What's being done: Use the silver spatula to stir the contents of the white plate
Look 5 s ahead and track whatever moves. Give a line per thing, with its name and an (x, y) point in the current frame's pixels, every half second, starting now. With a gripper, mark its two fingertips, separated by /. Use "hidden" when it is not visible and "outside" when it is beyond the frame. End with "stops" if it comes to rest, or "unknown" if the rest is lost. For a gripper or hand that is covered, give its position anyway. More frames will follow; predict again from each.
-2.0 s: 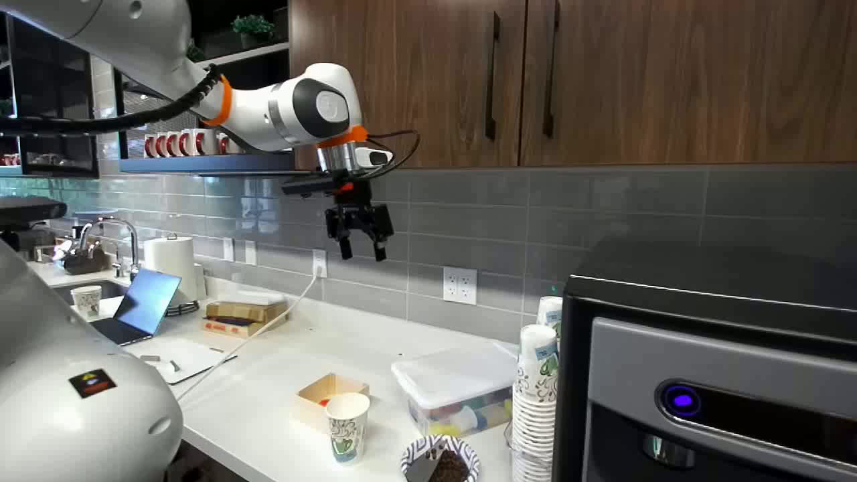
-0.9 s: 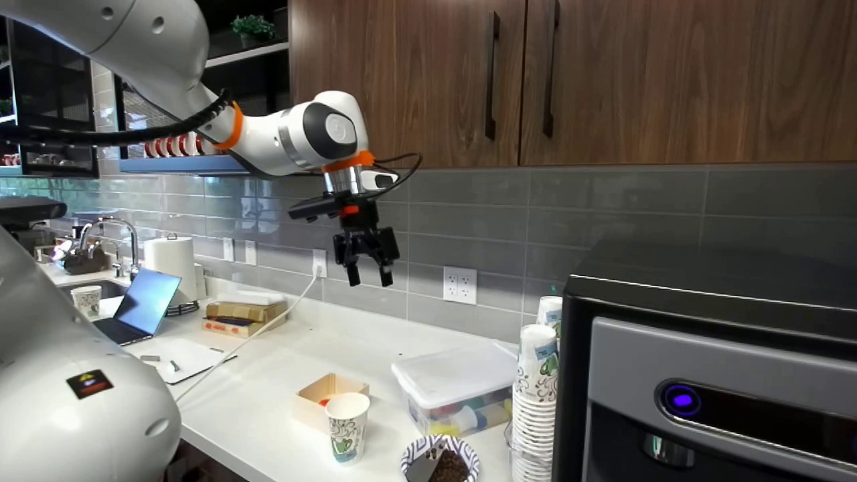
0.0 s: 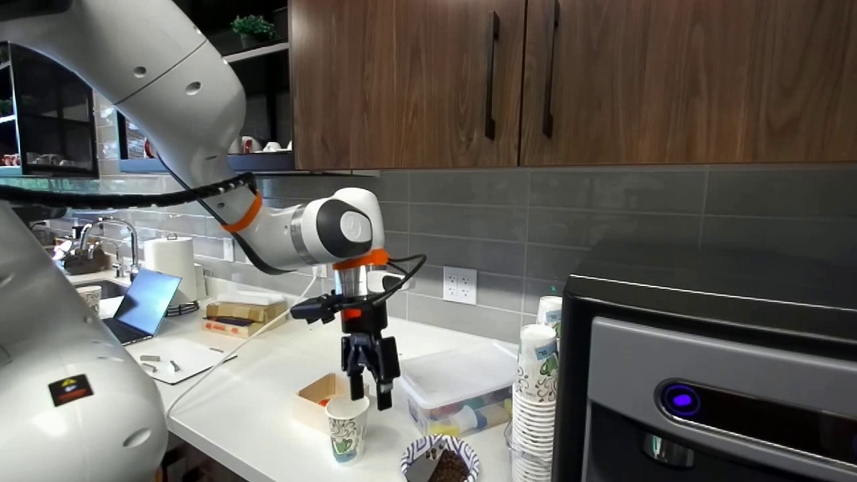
silver spatula: (420, 470) (420, 470) (420, 470) (420, 470) (420, 470) (420, 470) (415, 467) (424, 465) (424, 467) (401, 471) (406, 462)
gripper: (386, 409)/(360, 401) (405, 463)/(376, 449) outside outside outside outside outside outside outside outside (386, 461)/(384, 460)

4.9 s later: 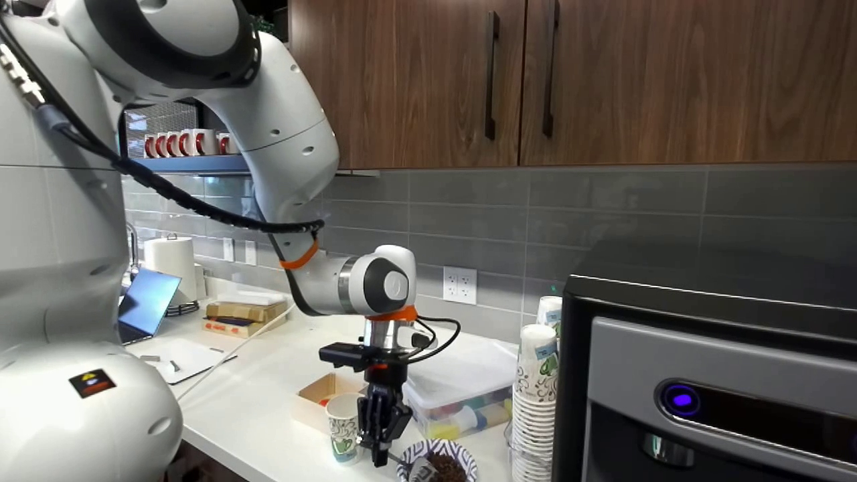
silver spatula: (399, 462) (421, 463) (407, 458) (410, 455) (413, 452) (421, 449) (432, 445) (418, 433) (399, 438) (414, 445) (429, 452)
gripper: (381, 465)/(379, 464) (399, 462)/(397, 461) (387, 461)/(385, 460) (387, 440)/(385, 439) (378, 445)/(376, 443) (399, 449)/(397, 447) (417, 436)/(415, 434) (394, 422)/(392, 420) (372, 427)/(370, 425) (390, 435)/(388, 433) (407, 441)/(406, 439)

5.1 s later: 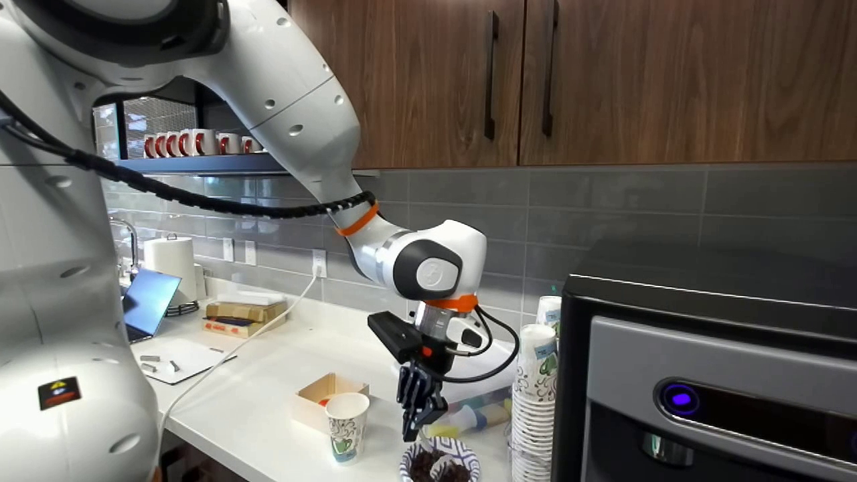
silver spatula: (431, 453) (429, 443) (414, 443) (401, 453) (433, 459) (445, 454) (442, 459) (438, 464) (437, 469) (438, 474) (454, 469)
white patterned plate with dark contents: (441, 463) (443, 464) (442, 464) (442, 463) (454, 467) (463, 470) (465, 470) (466, 470) (467, 463) stops
gripper: (410, 440)/(408, 438) (410, 428)/(409, 427) (378, 423)/(377, 421) (363, 444)/(362, 443) (402, 457)/(400, 456) (416, 446)/(415, 445) (408, 462)/(406, 460) (406, 463)/(404, 462) (412, 445)/(410, 444) (424, 452)/(413, 445) (436, 455)/(411, 440)

